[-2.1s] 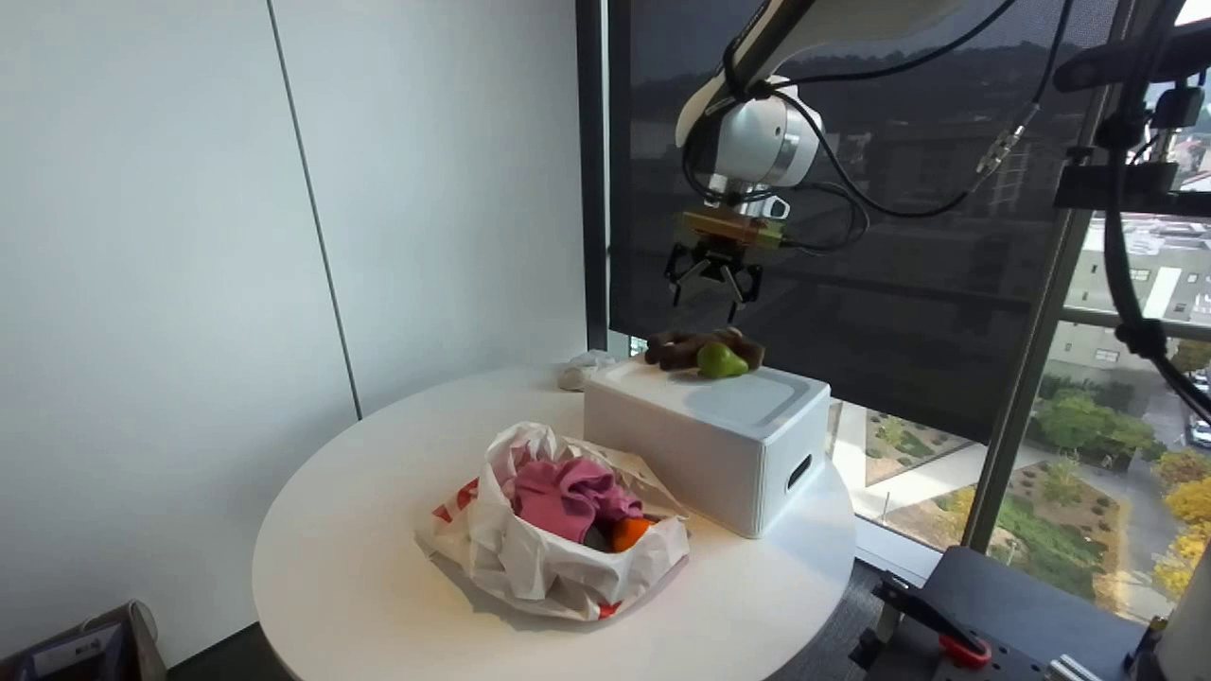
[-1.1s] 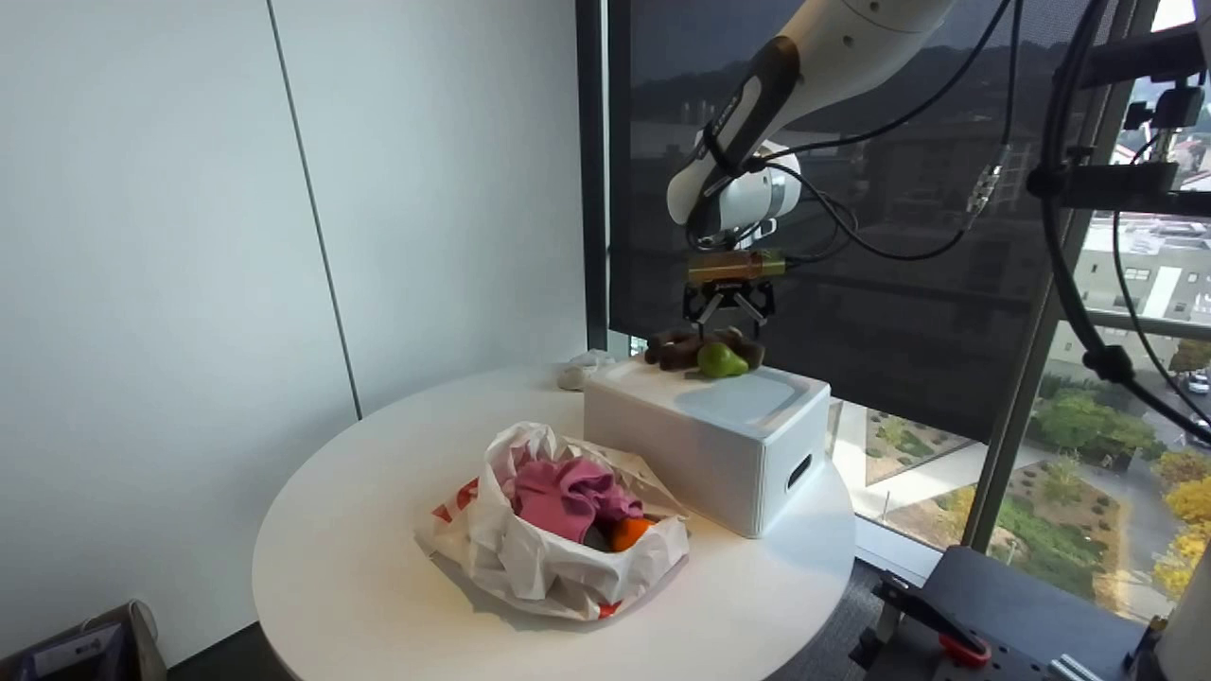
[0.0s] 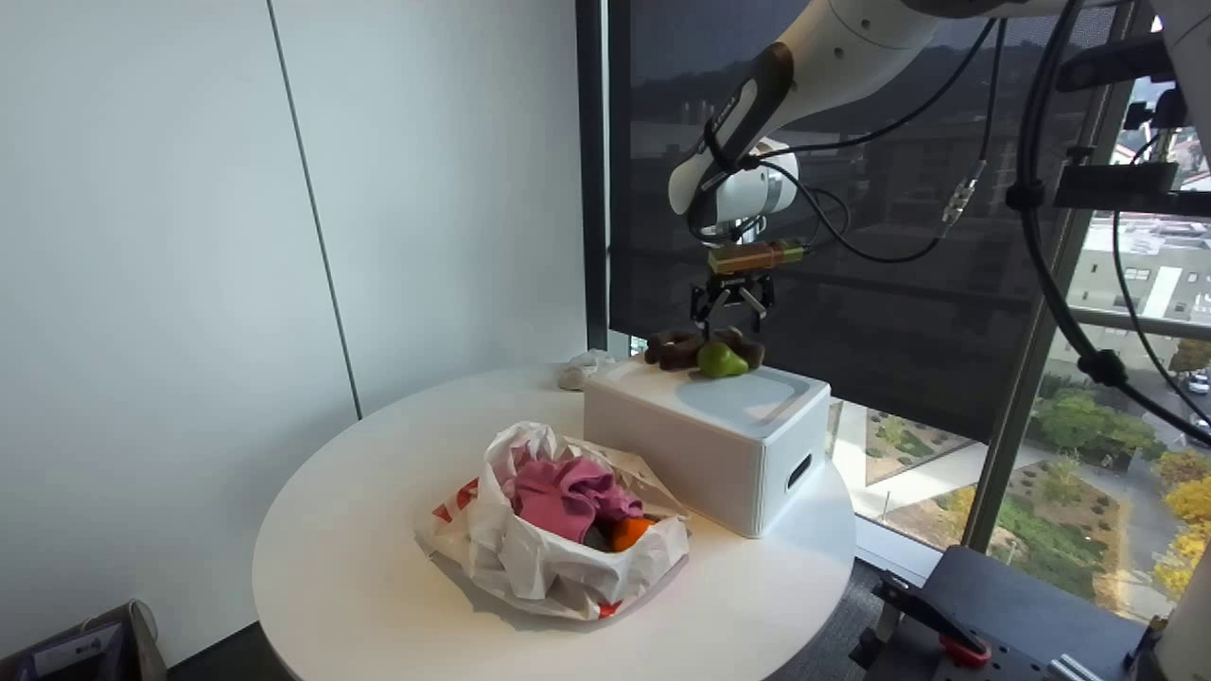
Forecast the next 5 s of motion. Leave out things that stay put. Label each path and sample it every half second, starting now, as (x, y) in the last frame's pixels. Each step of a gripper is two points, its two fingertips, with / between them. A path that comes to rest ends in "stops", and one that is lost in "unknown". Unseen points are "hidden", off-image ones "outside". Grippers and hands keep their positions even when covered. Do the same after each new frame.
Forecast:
green pear: (721, 359) (724, 361) (723, 362) (713, 363) (703, 365) (655, 382) (602, 430) (595, 475) (601, 480) stops
gripper: (757, 331)/(711, 340) (755, 343)/(713, 354) (741, 350)/(700, 362) (734, 360)/(700, 370) (723, 360)/(692, 370) (669, 376)/(634, 389) (614, 422)/(575, 440) (611, 471)/(572, 493) (618, 479)/(570, 507) (630, 415)/(579, 430) (691, 340)/(642, 339)

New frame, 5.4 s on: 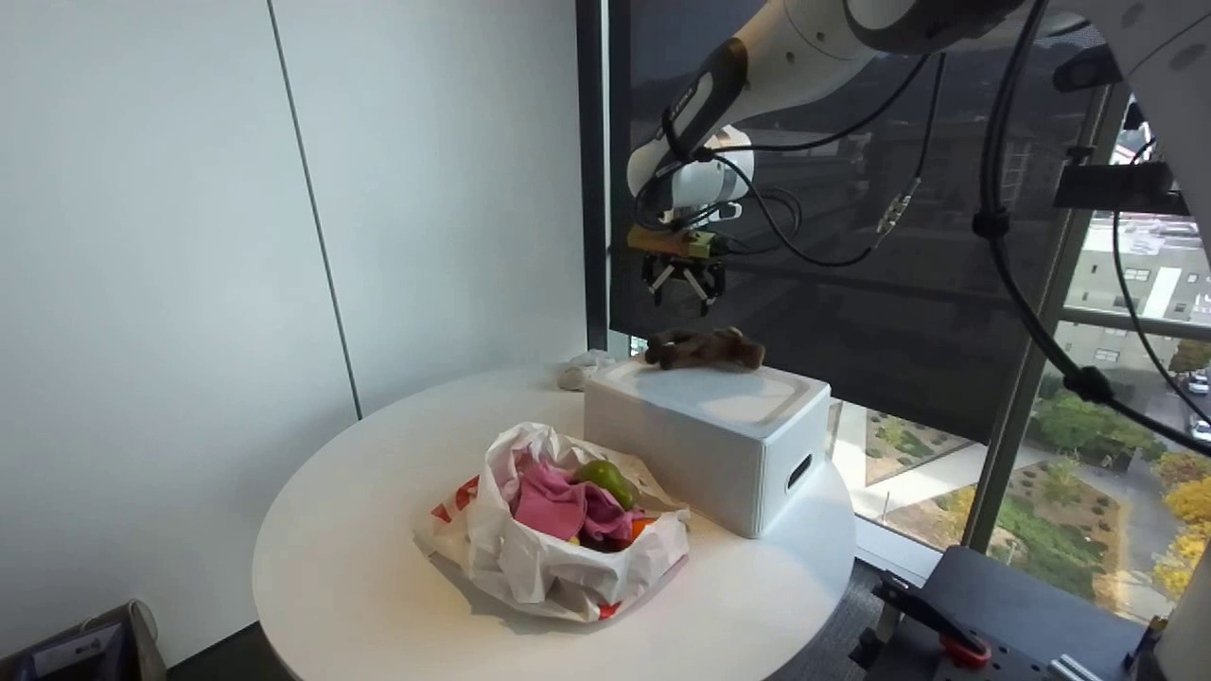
brown plush toy: (704, 350) (704, 350) (702, 350) (701, 350) (695, 350) (686, 342) (665, 335) (645, 359) (625, 397) (601, 432) (577, 467)
gripper: (705, 315)/(662, 306) (726, 323)/(690, 314) (723, 330)/(688, 323) (709, 355)/(676, 346) (697, 359)/(676, 352) (687, 353)/(682, 351) (671, 328)/(664, 327) (645, 354)/(638, 355) (634, 409)/(626, 413) (606, 450)/(598, 455) (580, 471)/(571, 475)

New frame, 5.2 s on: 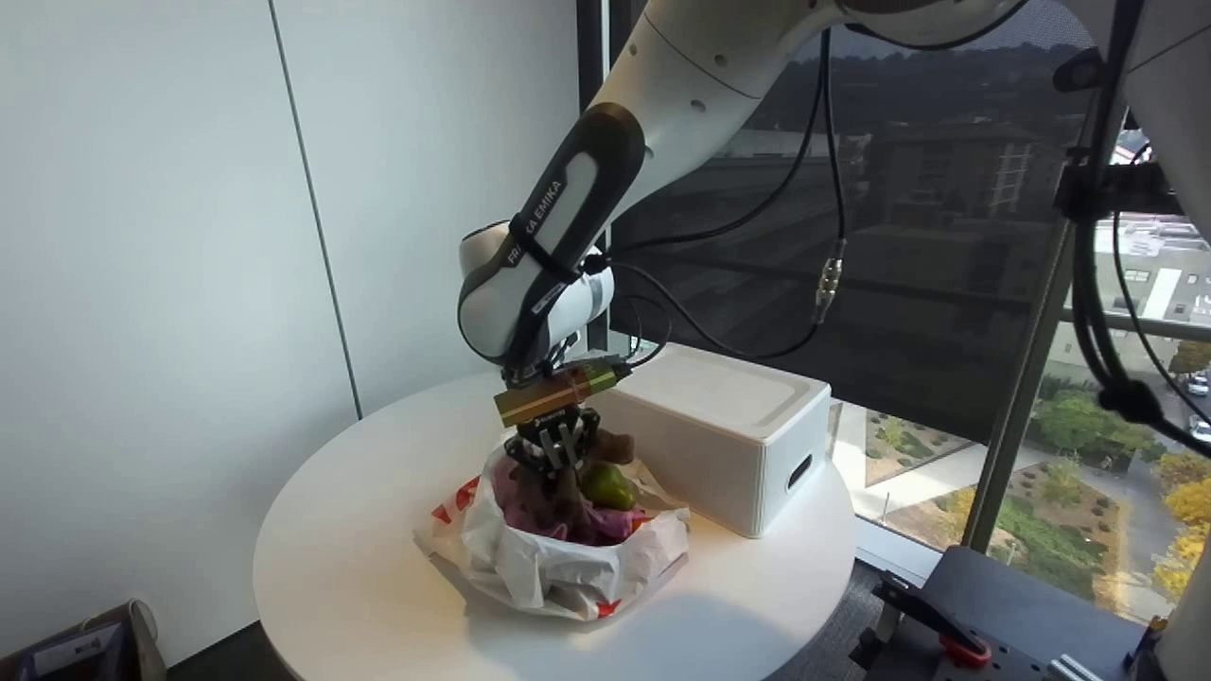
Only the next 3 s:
brown plush toy: (568, 481) (569, 489) (571, 498) (580, 490) (589, 478) (613, 482) (613, 484)
gripper: (575, 482)/(566, 486) (576, 515)/(565, 518) (575, 535)/(564, 539) (611, 517)/(565, 530) (657, 462)/(600, 472) (714, 429)/(656, 442) (711, 414)/(650, 428)

